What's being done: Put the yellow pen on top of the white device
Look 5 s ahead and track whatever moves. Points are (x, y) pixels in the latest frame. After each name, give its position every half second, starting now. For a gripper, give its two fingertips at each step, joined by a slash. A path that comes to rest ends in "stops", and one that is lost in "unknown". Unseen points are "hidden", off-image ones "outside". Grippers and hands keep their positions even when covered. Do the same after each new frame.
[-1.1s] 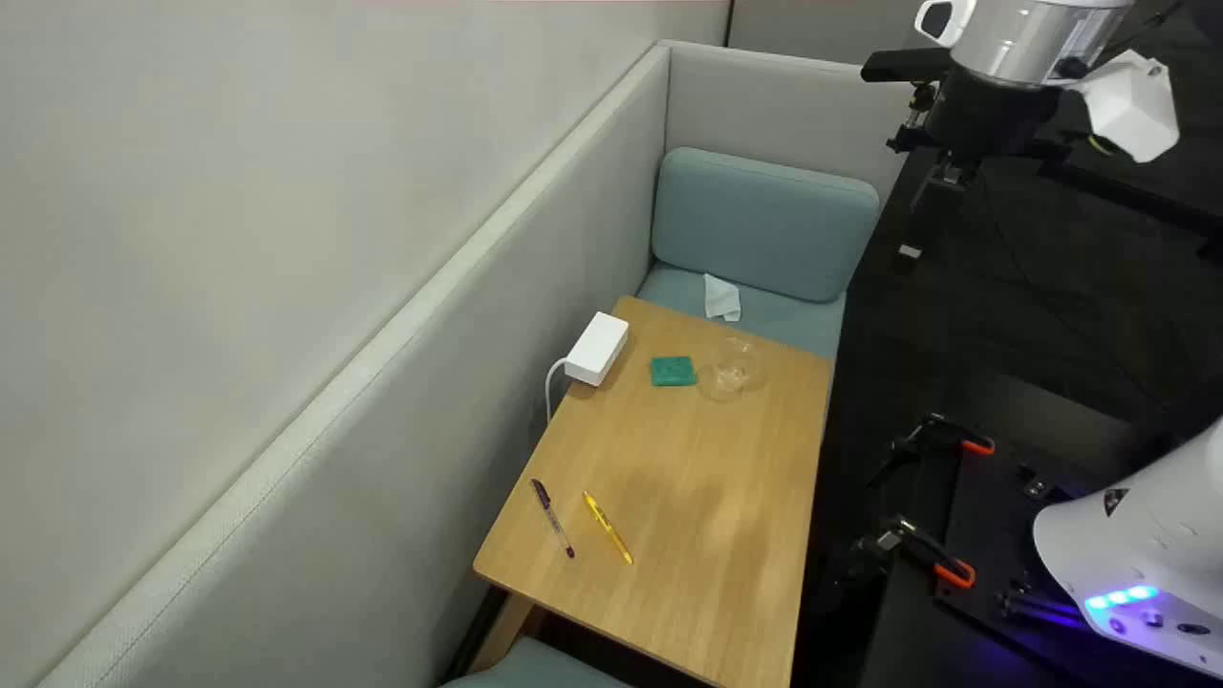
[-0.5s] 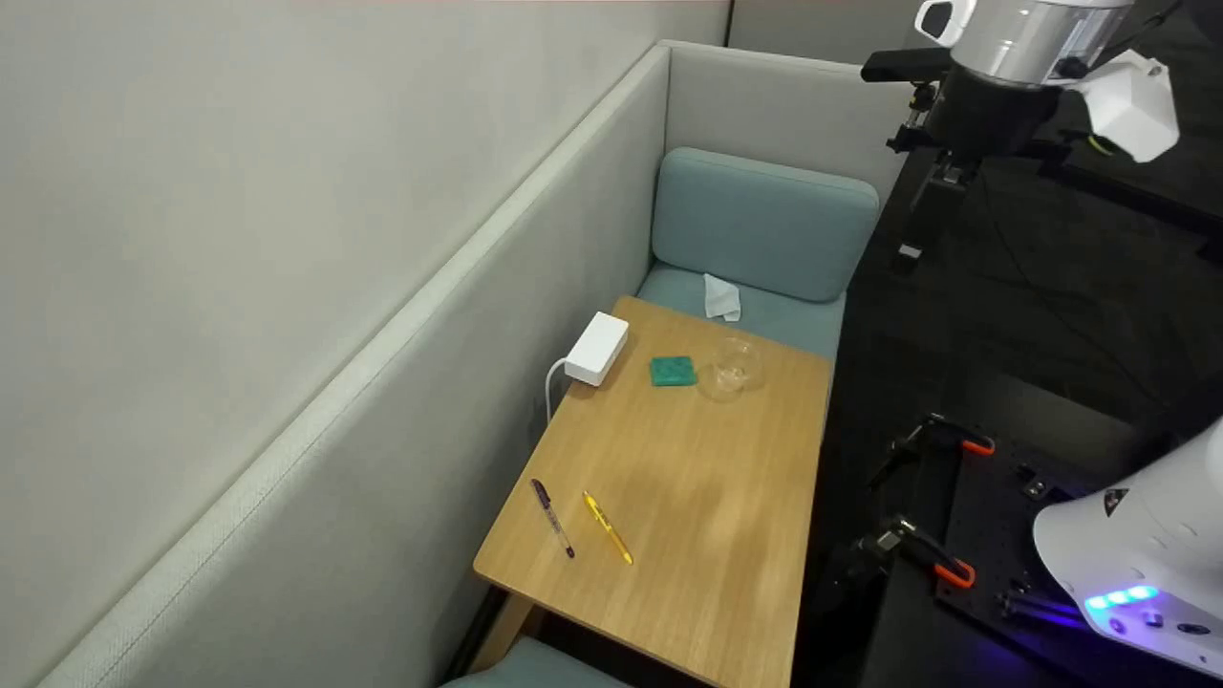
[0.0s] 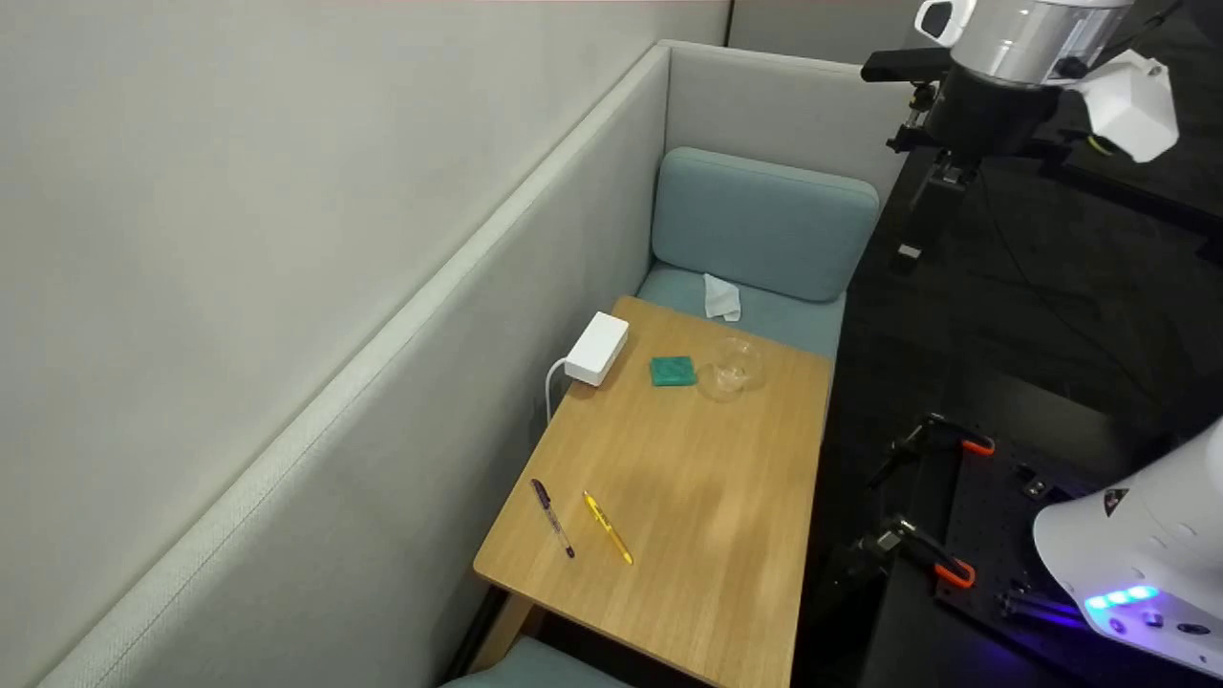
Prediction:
gripper: (915, 226)/(896, 267) (842, 264)/(821, 306) (759, 338)/(728, 381) (740, 368)/(706, 410) (726, 390)/(691, 430) (690, 451)/(651, 489) (653, 476)/(612, 512) (635, 486)/(595, 520) (628, 493)/(589, 526) (609, 505)/(590, 521) (598, 509)/(591, 514)

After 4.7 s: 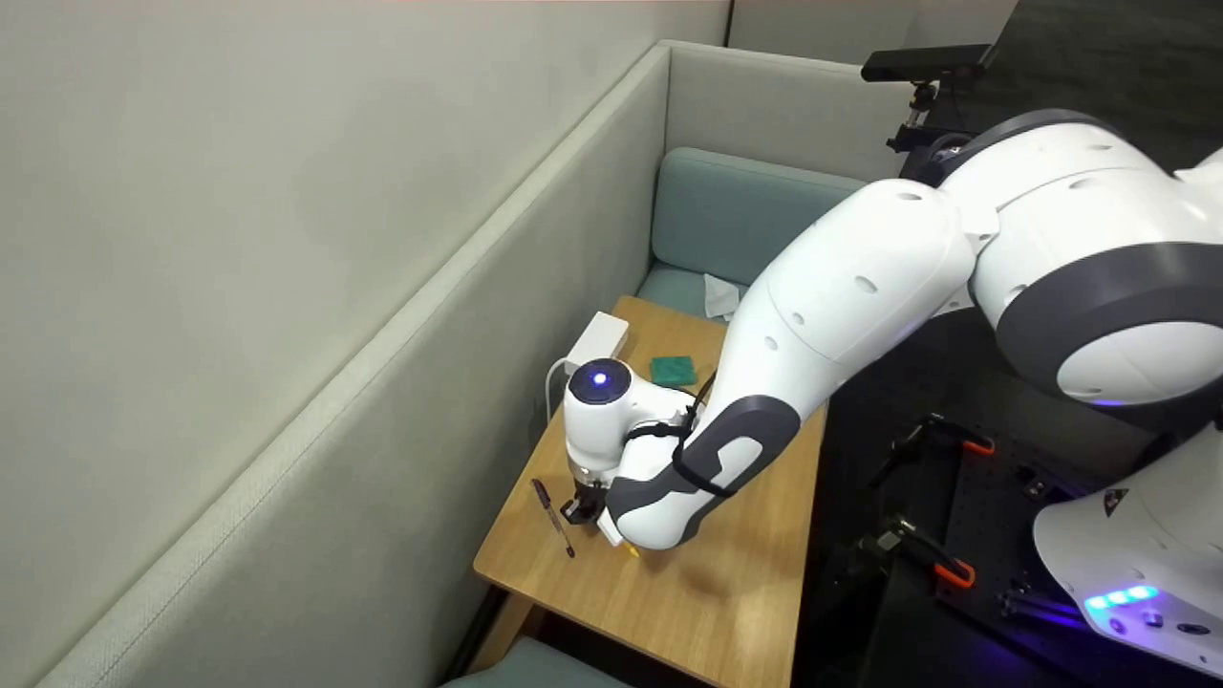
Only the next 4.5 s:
yellow pen: (610, 524) (613, 496) (642, 371) (651, 351) (636, 329) (609, 330) (600, 340) stops
gripper: (600, 511)/(593, 517) (601, 482)/(594, 487) (641, 359)/(633, 360) (654, 332)/(646, 333) (642, 314)/(634, 313) (611, 321)/(604, 318) (602, 334)/(595, 330) (608, 337)/(586, 327) (626, 317)/(582, 300) (653, 287)/(605, 274)

